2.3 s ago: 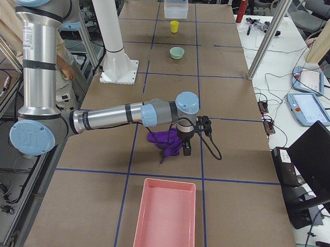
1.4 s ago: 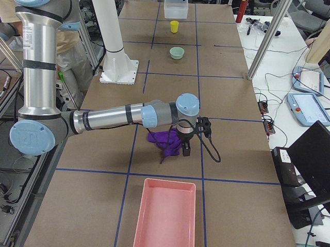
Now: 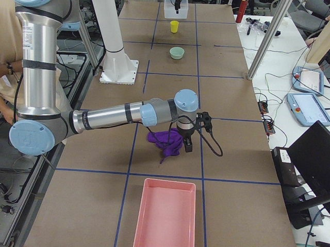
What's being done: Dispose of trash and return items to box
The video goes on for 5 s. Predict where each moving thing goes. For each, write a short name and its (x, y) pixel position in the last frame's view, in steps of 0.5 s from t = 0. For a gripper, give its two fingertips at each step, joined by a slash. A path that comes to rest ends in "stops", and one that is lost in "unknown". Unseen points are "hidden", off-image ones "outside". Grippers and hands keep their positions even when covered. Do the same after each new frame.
yellow cup: (174, 27) (174, 27) (174, 27) (174, 27) (177, 21) (180, 15) (182, 9) (184, 4) (181, 3) (178, 3) (176, 3)
robot's left gripper: (178, 9)/(176, 13) (175, 14)/(174, 19) (175, 19)/(173, 23) (174, 24)/(173, 25) (174, 24)/(174, 24) (180, 14)/(180, 15) (183, 7)/(183, 7) outside outside outside/(175, 0) (175, 3)/(175, 3)
robot's right gripper: (184, 134)/(188, 150) (184, 134)/(188, 150) (183, 135)/(186, 151) (183, 134)/(185, 150) (183, 130)/(185, 146) (183, 124)/(185, 140) (178, 122)/(180, 135) (175, 125)/(179, 137) stops

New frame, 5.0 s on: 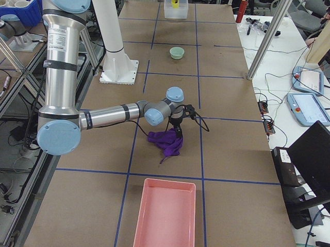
purple cloth: (167, 142) (167, 142) (167, 142) (167, 142) (168, 141) (173, 140) (181, 140) (181, 149) (179, 162) (175, 179) (171, 198)
robot's left gripper: (175, 3)/(175, 3) (174, 4)/(174, 4) (177, 2)/(175, 5) outside/(180, 1) outside outside outside (196, 6)/(195, 10) (192, 18)/(191, 22) (189, 24)/(189, 28) (186, 29)/(185, 34)
robot's right gripper: (174, 125)/(178, 137) (174, 125)/(178, 137) (173, 129)/(178, 141) (174, 132)/(179, 144) (175, 137)/(177, 143) (180, 137)/(180, 137) (186, 132)/(186, 132) (184, 140)/(184, 140) (183, 158)/(183, 158) (180, 183)/(180, 184) (174, 198)/(174, 198)

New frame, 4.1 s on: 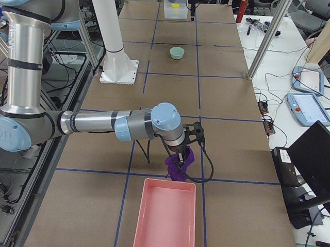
light green bowl: (177, 53) (177, 53) (177, 53) (177, 53) (177, 53) (177, 52) (183, 39) (190, 26) (195, 14) (195, 1) hidden
purple cloth: (179, 164) (175, 182) (170, 201) (168, 214) (169, 216) stops
robot's left gripper: (191, 20)/(190, 24) (189, 25)/(188, 29) (185, 31)/(184, 35) (179, 40)/(178, 45) (177, 45)/(176, 50) (176, 49)/(176, 51) (177, 47)/(177, 47) (188, 31)/(188, 31) (196, 7)/(196, 7) outside outside
robot's right gripper: (183, 161)/(183, 162) (179, 186)/(179, 186) (173, 200)/(173, 200) (172, 208)/(173, 209) (172, 198)/(176, 213) (183, 170)/(190, 191) (190, 138)/(195, 155) (191, 126)/(195, 142) stops

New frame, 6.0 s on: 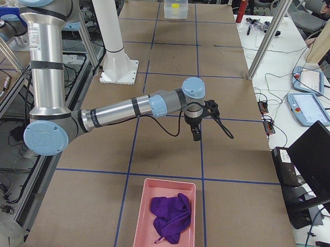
robot's left gripper: outside outside outside outside outside outside outside/(187, 0) outside/(185, 4) stops
robot's right gripper: (191, 124)/(196, 139) (192, 124)/(197, 139) (192, 124)/(197, 139) (192, 125)/(197, 139) (191, 129)/(195, 145) (189, 134)/(192, 150) (188, 134)/(191, 151) (187, 135)/(190, 151) (187, 134)/(190, 151) (187, 137)/(189, 153) (185, 140)/(187, 157)

